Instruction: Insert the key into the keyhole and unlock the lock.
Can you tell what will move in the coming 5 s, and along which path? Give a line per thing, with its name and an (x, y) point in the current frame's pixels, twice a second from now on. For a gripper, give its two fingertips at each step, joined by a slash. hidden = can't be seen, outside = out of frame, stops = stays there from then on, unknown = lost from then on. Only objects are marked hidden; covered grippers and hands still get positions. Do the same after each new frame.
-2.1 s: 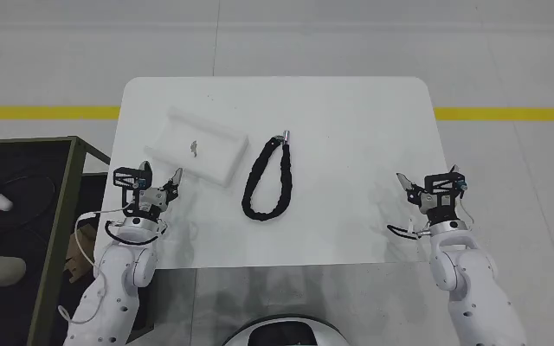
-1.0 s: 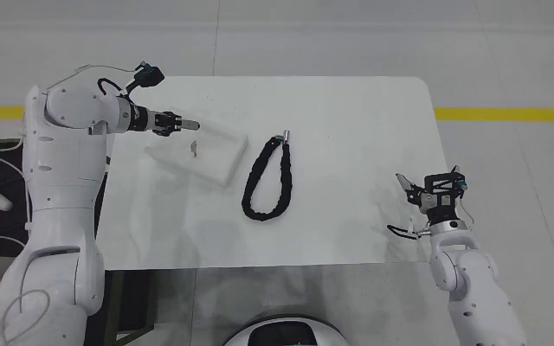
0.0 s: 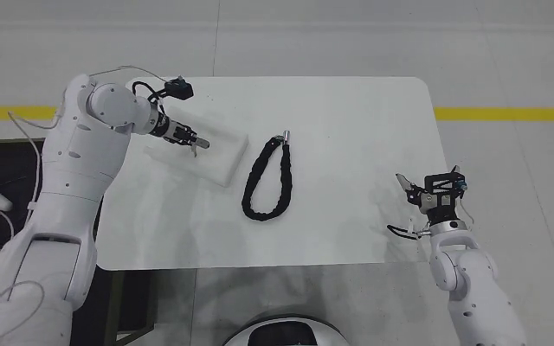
small silver key: (194, 149) (194, 149) (193, 147) (191, 135) (189, 123) (187, 113) stops
robot's left gripper: (176, 132)/(209, 146) (186, 137)/(207, 148) (198, 142)/(199, 142) (196, 138)/(196, 138) (180, 96)/(180, 96) (181, 105)/(181, 105) stops
robot's right gripper: (395, 176)/(452, 168) (395, 176)/(452, 168) (395, 176)/(452, 168) (395, 176)/(452, 168) (395, 176)/(452, 168) (395, 176)/(452, 168) (337, 182)/(385, 157) (273, 176)/(315, 159) (276, 175)/(320, 165) (266, 156)/(297, 147) (274, 157)/(293, 151)

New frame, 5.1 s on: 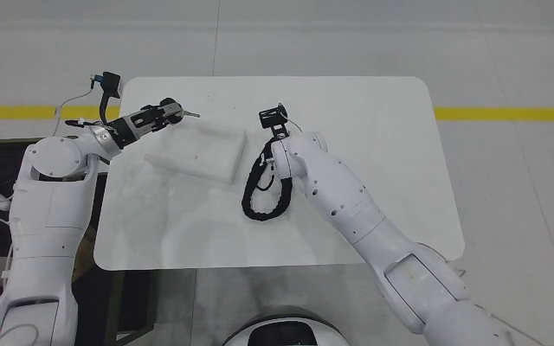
small silver key: (187, 113) (187, 113) (187, 113) (187, 113) (187, 113) (208, 121) (235, 131) (245, 142) (247, 146) stops
black chain lock with silver cylinder: (268, 177) (268, 176) (286, 157) (296, 152) (302, 171) (290, 176) (274, 177) stops
robot's left gripper: (181, 105)/(181, 105) (181, 105)/(181, 105) (181, 105)/(181, 105) (181, 105)/(181, 105) (181, 105)/(181, 105) (185, 99)/(185, 99) (231, 124)/(231, 124) (237, 133)/(236, 133) (240, 139)/(239, 139) stops
robot's right gripper: (274, 156)/(294, 151) (288, 147)/(289, 147) (309, 128)/(309, 128) (315, 132)/(315, 133) (329, 145)/(329, 145) (324, 161)/(324, 161) (285, 160)/(285, 160) (279, 159)/(279, 158) stops

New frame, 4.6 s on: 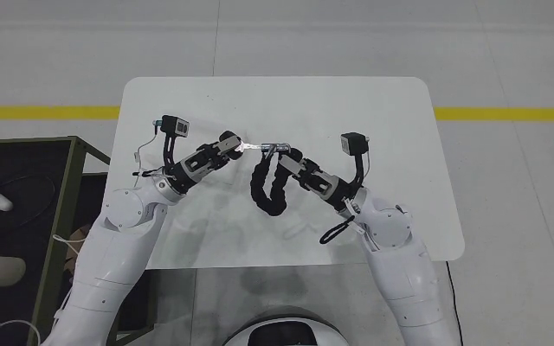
small silver key: (247, 146) (247, 146) (246, 146) (244, 145) (245, 146) (244, 147) (243, 146) (241, 144) (234, 135) (239, 141) (241, 142)
robot's left gripper: (240, 137)/(240, 137) (241, 138)/(241, 138) (241, 138)/(241, 138) (238, 134)/(238, 134) (238, 135)/(238, 135) (241, 138)/(241, 138) (240, 137)/(240, 137) (237, 133)/(236, 133) (231, 126)/(231, 125) (241, 135)/(240, 135) (240, 136)/(240, 136)
robot's right gripper: (279, 158)/(279, 158) (279, 158)/(279, 158) (276, 158)/(276, 158) (277, 157)/(277, 157) (276, 157)/(276, 157) (273, 158)/(273, 158) (270, 159)/(270, 159) (272, 155)/(272, 155) (267, 160)/(267, 160) (266, 160)/(266, 160) (270, 156)/(270, 156)

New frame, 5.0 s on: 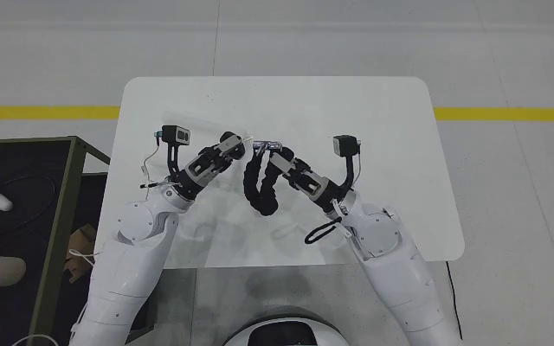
small silver key: (241, 142) (238, 148) (234, 149) (236, 160) (238, 164) stops
black chain lock with silver cylinder: (263, 177) (269, 177) (269, 181) (270, 188) (266, 190) (263, 192) (260, 193) (259, 197) stops
robot's left gripper: (240, 136)/(240, 136) (238, 143)/(238, 143) (234, 143)/(234, 143) (234, 156)/(234, 156) (240, 159)/(240, 159) (239, 158)/(239, 158) (241, 161)/(241, 161) (241, 163)/(241, 163) (241, 163)/(240, 163) (242, 165)/(242, 165) (244, 161)/(243, 161)
robot's right gripper: (270, 156)/(270, 156) (276, 156)/(277, 156) (275, 162)/(275, 162) (279, 166)/(279, 166) (272, 170)/(272, 170) (268, 171)/(268, 171) (266, 173)/(266, 173) (267, 177)/(267, 177) (264, 181)/(264, 181) (264, 177)/(264, 177) (262, 183)/(262, 183)

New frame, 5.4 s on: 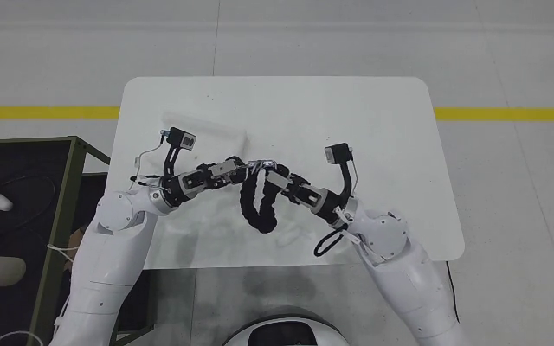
small silver key: (244, 167) (245, 162) (246, 160) (245, 162) (242, 166) (240, 168) (235, 162) (238, 159) (241, 152) (243, 135) (246, 168)
black chain lock with silver cylinder: (260, 195) (266, 190) (270, 187) (268, 189) (265, 190) (262, 192) (270, 187) (276, 185) (282, 185) (287, 184) (292, 184)
robot's left gripper: (244, 166)/(233, 163) (229, 160)/(207, 153) (236, 160)/(232, 160) (236, 162)/(236, 162) (238, 167)/(237, 167) (240, 169)/(240, 169) (236, 164)/(235, 164) (230, 158)/(230, 159) (245, 154)/(245, 155) (240, 137)/(241, 137) (245, 168)/(245, 168)
robot's right gripper: (266, 175)/(266, 175) (282, 161)/(282, 161) (277, 166)/(277, 166) (274, 170)/(274, 170) (269, 174)/(269, 174) (266, 174)/(266, 174) (279, 165)/(279, 165) (286, 160)/(285, 160) (297, 159)/(297, 159) (299, 161)/(298, 161) (305, 157)/(304, 158)

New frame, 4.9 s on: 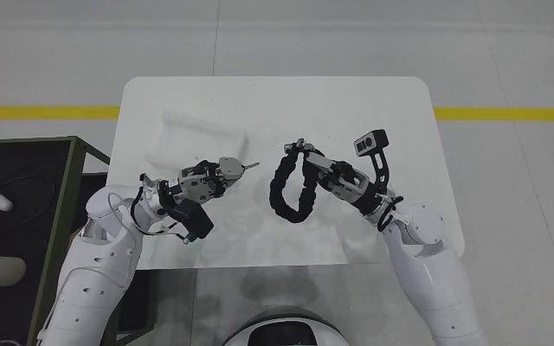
small silver key: (246, 168) (247, 170) (248, 175) (248, 175) (248, 173) (247, 176) (246, 182) (239, 179) (229, 189) (233, 206) (243, 208)
black chain lock with silver cylinder: (294, 182) (285, 193) (280, 198) (277, 197) (276, 196) (275, 201) (276, 203) (282, 200) (291, 213) (288, 225) (286, 223)
robot's left gripper: (245, 168)/(245, 168) (245, 170)/(246, 170) (246, 175)/(246, 175) (246, 176)/(246, 176) (247, 174)/(247, 174) (247, 179)/(247, 180) (246, 185)/(246, 185) (242, 181)/(242, 181) (224, 197)/(225, 197) (234, 213)/(234, 214) (242, 213)/(242, 213)
robot's right gripper: (305, 157)/(304, 158) (293, 168)/(292, 169) (285, 174)/(284, 175) (282, 174)/(282, 175) (282, 175)/(282, 175) (282, 179)/(282, 179) (281, 183)/(281, 184) (286, 178)/(286, 179) (297, 196)/(296, 196) (282, 207)/(281, 208) (280, 206)/(280, 206)

